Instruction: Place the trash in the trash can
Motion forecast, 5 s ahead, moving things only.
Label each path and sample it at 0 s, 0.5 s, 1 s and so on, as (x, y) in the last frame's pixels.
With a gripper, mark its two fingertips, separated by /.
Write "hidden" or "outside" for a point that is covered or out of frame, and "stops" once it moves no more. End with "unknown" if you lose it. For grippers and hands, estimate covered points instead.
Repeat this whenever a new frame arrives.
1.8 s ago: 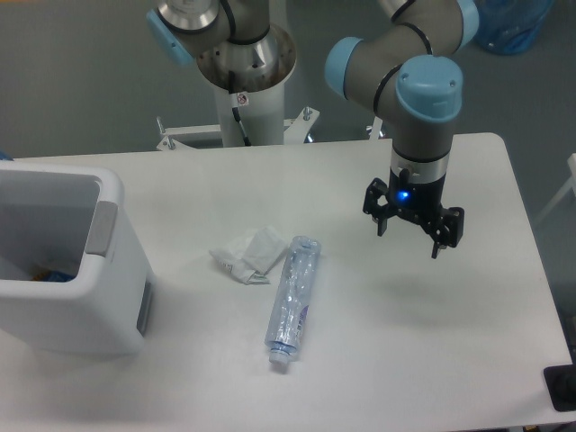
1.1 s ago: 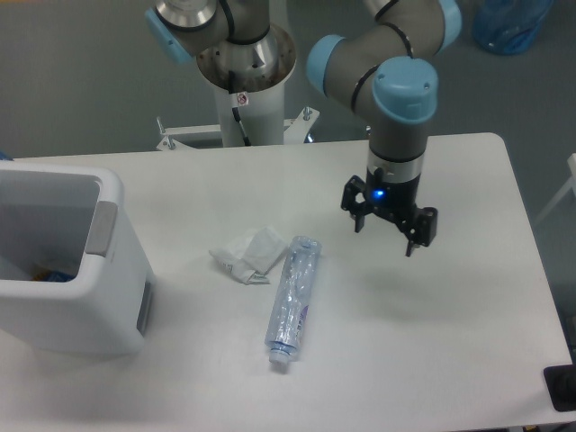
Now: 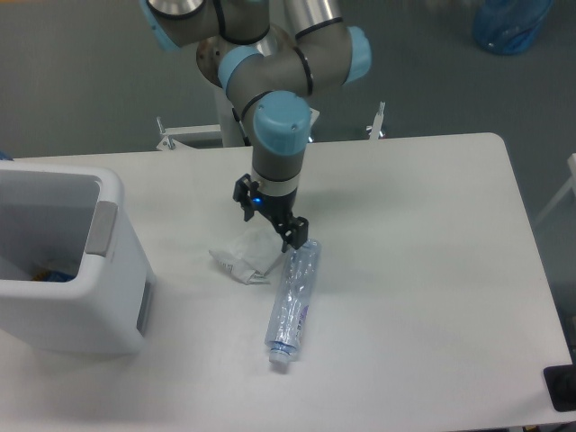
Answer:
crumpled white wrapper: (249, 256) (249, 256) (239, 255) (241, 263) (236, 279) (195, 274) (108, 232) hidden (58, 268) stops
gripper: (282, 248)/(248, 220) (271, 250)/(244, 226) (260, 248)/(260, 248) (265, 251)/(265, 251) (263, 269)/(263, 269) (235, 269)/(235, 269) (151, 204)/(151, 204) (88, 203)/(41, 170) (103, 217)/(43, 175) (298, 279)/(236, 257) (377, 312)/(318, 300)

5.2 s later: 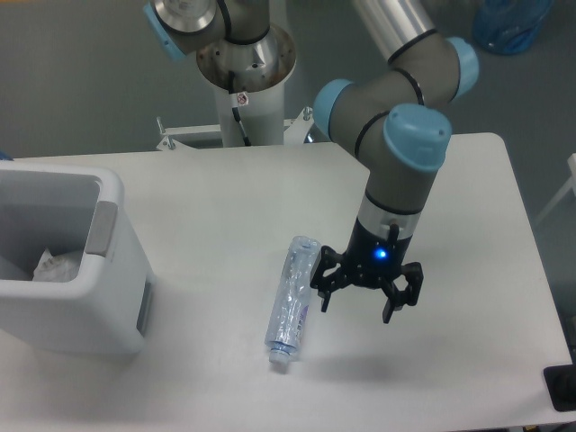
clear plastic bottle: (293, 300) (293, 300) (293, 300) (293, 300) (293, 300) (293, 300) (294, 301) (296, 303) (305, 306) (293, 301) (175, 273)
gripper: (386, 319)/(329, 309) (378, 325)/(323, 315) (359, 328)/(307, 317) (348, 336)/(296, 324) (335, 343)/(284, 330) (312, 343)/(265, 329) (308, 341)/(267, 331) (303, 336)/(276, 329) (324, 341)/(294, 335) (325, 328)/(290, 317) (229, 310)/(187, 290)

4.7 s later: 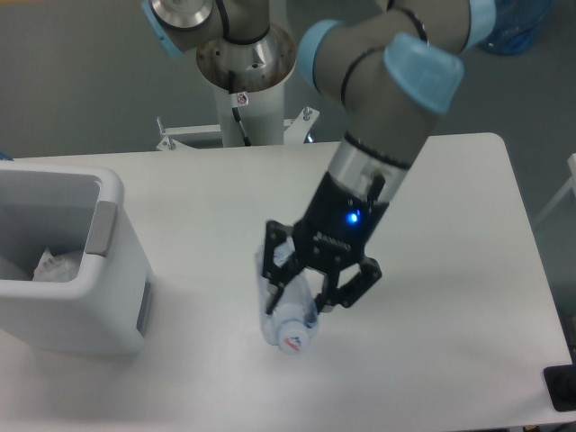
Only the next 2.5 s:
crumpled white wrapper: (58, 268) (58, 268) (50, 269) (38, 270) stops
clear plastic bottle: (285, 297) (120, 261) (39, 248) (59, 259) hidden hidden
gripper: (308, 319)/(272, 306) (159, 303)/(115, 278) (2, 263)/outside (14, 278)/outside (206, 312)/(136, 275) (409, 300)/(347, 281)

